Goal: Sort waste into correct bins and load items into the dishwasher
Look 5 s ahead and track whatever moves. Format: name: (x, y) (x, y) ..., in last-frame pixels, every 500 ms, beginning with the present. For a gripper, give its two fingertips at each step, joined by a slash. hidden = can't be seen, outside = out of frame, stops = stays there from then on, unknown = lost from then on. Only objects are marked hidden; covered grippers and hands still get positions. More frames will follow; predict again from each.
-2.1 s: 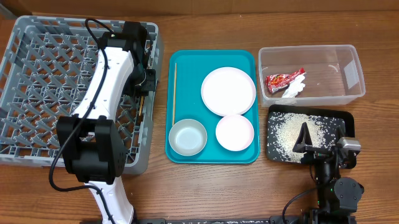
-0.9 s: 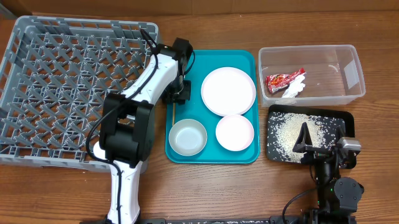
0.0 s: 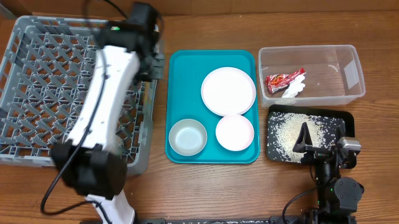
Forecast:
wooden chopstick: (148, 75) (143, 89) hidden hidden hidden hidden hidden hidden hidden hidden hidden
grey bowl: (188, 137) (188, 137) (188, 137) (188, 137) (187, 137) (186, 137) (147, 110) (110, 85) (109, 80) (122, 86) (132, 93)
robot's left gripper: (147, 76)/(147, 76) (136, 91)/(145, 93) (135, 85)/(148, 86) (140, 122)/(163, 124) (159, 137)/(174, 137) (170, 139)/(171, 139) (127, 111)/(127, 111) (96, 81)/(96, 81) (100, 82)/(101, 82) (122, 81)/(131, 85) (140, 81)/(164, 80)

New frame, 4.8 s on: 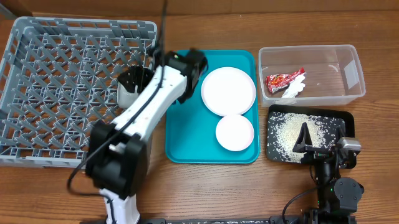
small pink bowl: (235, 133) (235, 133) (235, 133) (229, 138) (152, 92) (103, 74) (85, 78) (93, 80) (90, 78) (96, 80) (101, 81)
robot's left gripper: (119, 79)/(140, 84) (181, 108)/(201, 110) (212, 126)/(225, 130) (210, 135)/(210, 135) (144, 88)/(144, 88) (92, 74)/(92, 74) (77, 82)/(78, 82) (85, 85)/(85, 85) (80, 80)/(81, 80) (86, 86)/(87, 86) (94, 85)/(94, 85)

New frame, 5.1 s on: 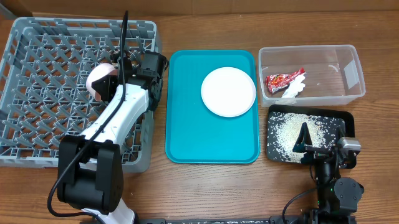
small pink bowl: (102, 82) (99, 86) (100, 88) (105, 95) (110, 103) (113, 107) (113, 107) (113, 107) hidden (113, 107) (113, 107)
large pale pink plate: (228, 91) (228, 91) (228, 91) (228, 91) (228, 91) (228, 91) (212, 86) (170, 73) (99, 70) (54, 74) (65, 79)
robot's left gripper: (94, 86)/(94, 86) (90, 89)/(90, 89) (86, 97)/(92, 97) (74, 88)/(110, 80) (142, 75)/(171, 79) (199, 94)/(217, 95) (201, 112)/(201, 111) (150, 80)/(150, 80) (79, 72)/(79, 72) (37, 85)/(37, 85) (53, 85)/(53, 85)

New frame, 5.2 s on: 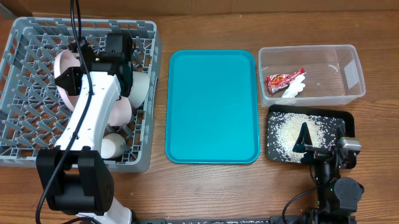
large pale pink plate: (70, 81) (80, 100) (74, 98) stops
robot's left gripper: (58, 83)/(58, 83) (61, 78)/(74, 80) (129, 69)/(150, 76) (164, 90)/(202, 100) (131, 106)/(176, 119) (123, 59)/(170, 71) (120, 98)/(160, 111) (122, 125)/(159, 136) (135, 128)/(168, 138) stops

